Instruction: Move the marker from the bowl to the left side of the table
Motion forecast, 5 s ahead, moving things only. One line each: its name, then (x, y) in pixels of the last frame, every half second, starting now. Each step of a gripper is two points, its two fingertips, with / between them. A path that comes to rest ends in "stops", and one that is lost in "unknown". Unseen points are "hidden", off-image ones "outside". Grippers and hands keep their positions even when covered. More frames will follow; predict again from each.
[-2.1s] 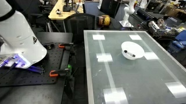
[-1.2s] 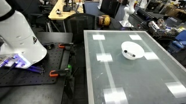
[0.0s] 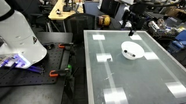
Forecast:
white marker with black cap: (130, 53) (130, 53) (130, 53) (130, 53) (130, 53) (130, 53) (130, 53) (131, 53) (132, 52) (135, 47) (142, 34)
white bowl: (133, 51) (133, 51) (133, 51) (133, 51) (133, 51) (133, 51) (133, 51) (134, 51) (135, 52) stops
gripper: (130, 36)/(123, 29) (129, 43)/(123, 36) (128, 47)/(124, 42) (128, 50)/(125, 45) (131, 51)/(127, 46) (133, 52)/(130, 47) (132, 54)/(129, 49) (131, 54)/(129, 51) (132, 53)/(131, 51) (135, 47)/(134, 46) (144, 35)/(142, 33)

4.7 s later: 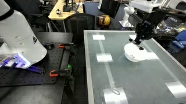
white marker with black cap: (136, 44) (145, 28) (147, 13) (145, 10) (137, 15) (133, 18) (133, 19) (128, 23) (122, 27) (118, 31) (116, 34)
gripper: (137, 44)/(136, 43) (147, 28)/(145, 27) (147, 12)/(145, 11) (144, 9)/(142, 8) (137, 14)/(135, 13) (133, 17)/(132, 16) (132, 18)/(131, 17) (127, 20)/(126, 19) (121, 26)/(120, 25) (117, 31)/(117, 30) (116, 32)/(116, 31)

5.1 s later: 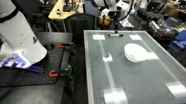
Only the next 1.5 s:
gripper: (116, 33)/(116, 30) (120, 30)/(119, 25) (125, 22)/(124, 17) (126, 15)/(125, 9)

